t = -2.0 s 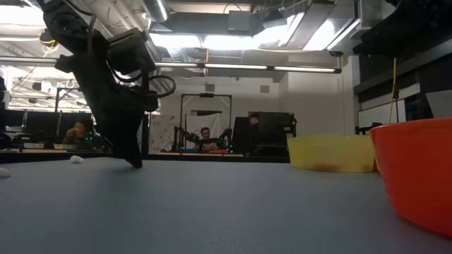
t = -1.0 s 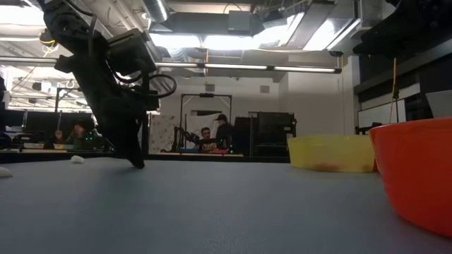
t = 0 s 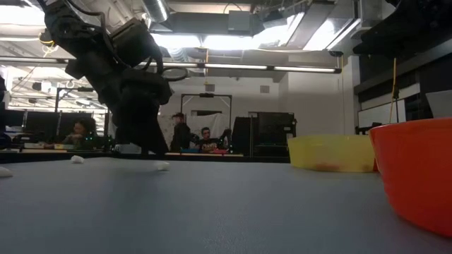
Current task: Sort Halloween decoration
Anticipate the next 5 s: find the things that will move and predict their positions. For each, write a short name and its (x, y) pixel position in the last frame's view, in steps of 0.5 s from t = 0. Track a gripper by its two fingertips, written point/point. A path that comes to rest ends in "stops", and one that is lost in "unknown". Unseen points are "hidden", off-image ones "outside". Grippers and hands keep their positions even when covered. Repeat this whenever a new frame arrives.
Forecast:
robot's left gripper: (165, 155)/(167, 152) (167, 152)/(170, 148) (169, 160)/(175, 158) (160, 174)/(164, 175) (162, 174)/(163, 175) (165, 172)/(166, 173) (200, 139)/(201, 138) (289, 52)/(291, 49) outside outside outside

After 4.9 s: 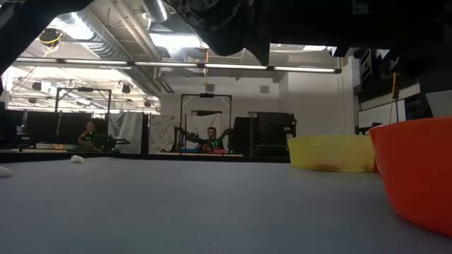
small white ghost figure: (2, 172) (2, 172) (2, 172) (2, 172) (2, 172) (2, 172) (3, 172) (4, 172) (11, 173) (18, 173) (18, 173)
robot's left gripper: outside outside (217, 47)/(222, 27) (73, 79)/(57, 73) (15, 135)/(0, 133) outside outside outside (24, 169)/(22, 166) (56, 152)/(56, 147) (24, 170)/(19, 162)
robot's right gripper: (362, 48)/(354, 59) (362, 49)/(355, 59) (363, 51)/(356, 62) (372, 34)/(363, 48) (379, 34)/(367, 48) stops

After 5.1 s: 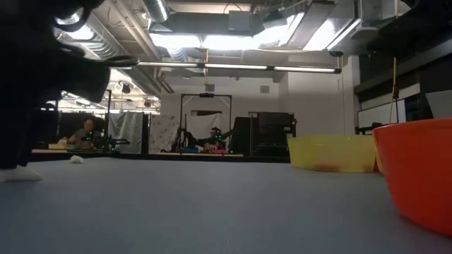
small white ghost figure: (18, 173) (18, 173) (27, 173) (37, 174) (42, 174) (32, 173) (24, 172) (20, 172) stops
robot's left gripper: (14, 174)/(5, 167) (14, 186)/(1, 185) (20, 186)/(15, 185) (40, 182)/(33, 179) (47, 182)/(41, 179) (44, 188)/(40, 188) (42, 189)/(40, 189) (38, 189)/(38, 189) (57, 177)/(56, 176) (49, 148)/(47, 144) (28, 151)/(32, 151)

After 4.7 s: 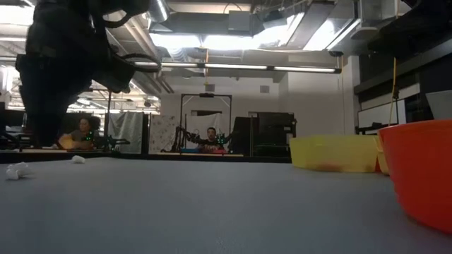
small white ghost figure: (18, 171) (17, 172) (16, 172) (14, 172) (32, 170) (44, 170) (55, 170) (54, 170) (54, 170) (51, 170) (49, 169)
robot's left gripper: (41, 147)/(44, 145) (21, 161)/(24, 163) (18, 172)/(21, 176) (17, 173)/(20, 176) (19, 173)/(20, 175) (39, 174)/(40, 175) (43, 173)/(45, 176) (58, 172)/(65, 175) (62, 173)/(69, 175) (61, 179)/(65, 180) (61, 180)/(64, 181)

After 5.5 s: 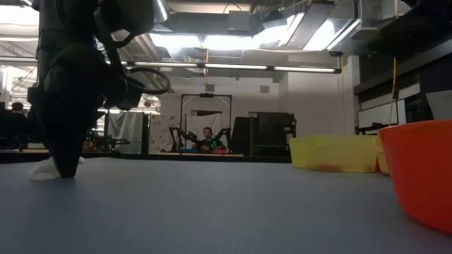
small white ghost figure: (48, 169) (146, 113) (242, 56) (253, 83) (209, 179) stops
robot's left gripper: (61, 179)/(63, 179) (103, 162)/(107, 158) (259, 52)/(263, 43) (342, 39)/(347, 30) (433, 28)/(445, 18) (348, 73)/(367, 56) (213, 138)/(228, 132) (217, 165)/(233, 166) (206, 186)/(222, 193) (202, 188)/(213, 193) (203, 190)/(209, 193)

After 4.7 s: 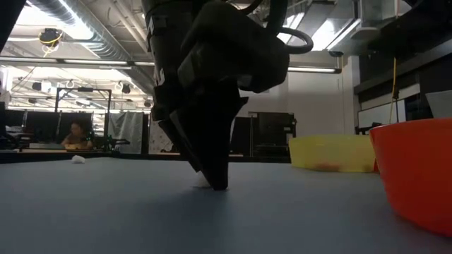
small white ghost figure: (210, 179) (210, 179) (210, 179) (212, 177) (196, 179) (197, 179) (197, 179) (197, 179) (197, 179) (194, 179) (190, 179)
robot's left gripper: (203, 190)/(211, 193) (203, 191)/(207, 193) (204, 191)/(207, 192) (221, 179)/(224, 180) (215, 179)/(218, 179) (216, 177)/(219, 178) (218, 176)/(227, 174) (200, 172)/(213, 166) (197, 180)/(209, 179) (195, 192)/(205, 192) (196, 193)/(199, 193)

